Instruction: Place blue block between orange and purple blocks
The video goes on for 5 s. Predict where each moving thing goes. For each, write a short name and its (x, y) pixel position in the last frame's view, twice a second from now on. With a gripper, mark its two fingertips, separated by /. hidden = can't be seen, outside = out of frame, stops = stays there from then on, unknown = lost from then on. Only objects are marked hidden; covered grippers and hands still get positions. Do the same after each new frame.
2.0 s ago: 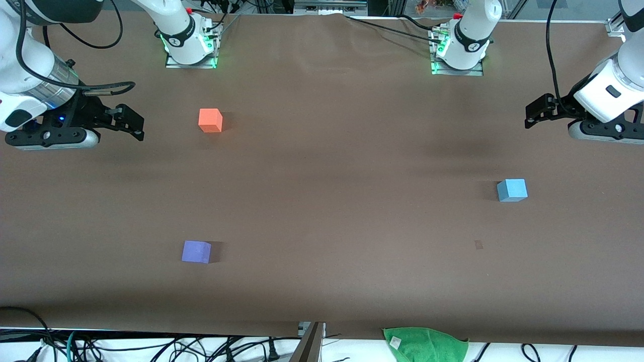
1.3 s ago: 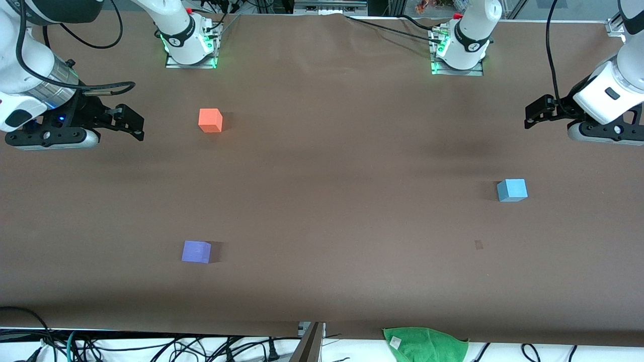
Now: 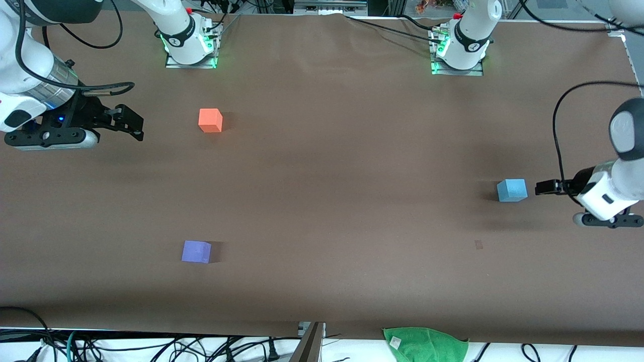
light blue block: (512, 190) (512, 190) (512, 190) (511, 191) (503, 195) (432, 177) hidden hidden hidden (323, 161) (323, 161)
robot's left gripper: (537, 191)/(571, 191) (515, 195)/(544, 196) (500, 190)/(526, 192) (498, 189)/(520, 191) (502, 194)/(520, 197) (433, 171)/(452, 177) (340, 146)/(358, 149) (317, 159)/(333, 160) (311, 163)/(338, 163) (354, 144)/(387, 143) (459, 149)/(497, 151)
robot's right gripper: (99, 138)/(138, 136) (98, 138)/(138, 136) (98, 138)/(138, 136) (98, 138)/(138, 136) (98, 138)/(138, 137) (98, 138)/(137, 137) (97, 139)/(137, 137) (100, 139)/(139, 138) (109, 145)/(148, 144) (151, 153)/(186, 149) (236, 152)/(269, 150)

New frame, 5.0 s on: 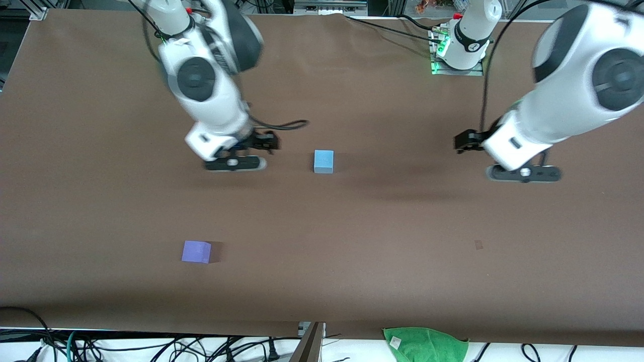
light blue block: (323, 161) (323, 161) (323, 161) hidden hidden hidden hidden hidden (240, 184) (206, 183) (203, 185)
robot's left gripper: (459, 149)/(497, 151) (516, 150)/(555, 156) (533, 132)/(573, 136) (524, 131)/(564, 134) (524, 132)/(564, 134) (524, 132)/(563, 134) (530, 134)/(569, 135) (525, 141)/(564, 143) stops
robot's right gripper: (236, 152)/(269, 150) (309, 156)/(337, 157) (309, 158)/(337, 158) (312, 160)/(339, 159) (313, 161)/(339, 160) (312, 163)/(334, 162) (314, 166)/(330, 165) (288, 175)/(304, 174) (220, 186)/(237, 185) (198, 187)/(213, 186) (194, 189)/(210, 188)

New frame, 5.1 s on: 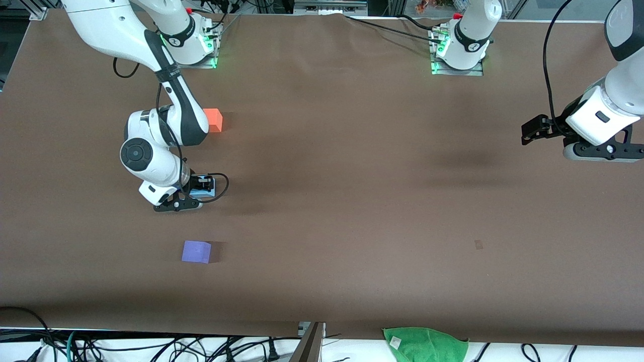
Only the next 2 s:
robot's right gripper: (192, 190)/(207, 188) (190, 188)/(209, 186) (179, 193)/(207, 190) (145, 174)/(179, 170) (104, 132)/(143, 127)

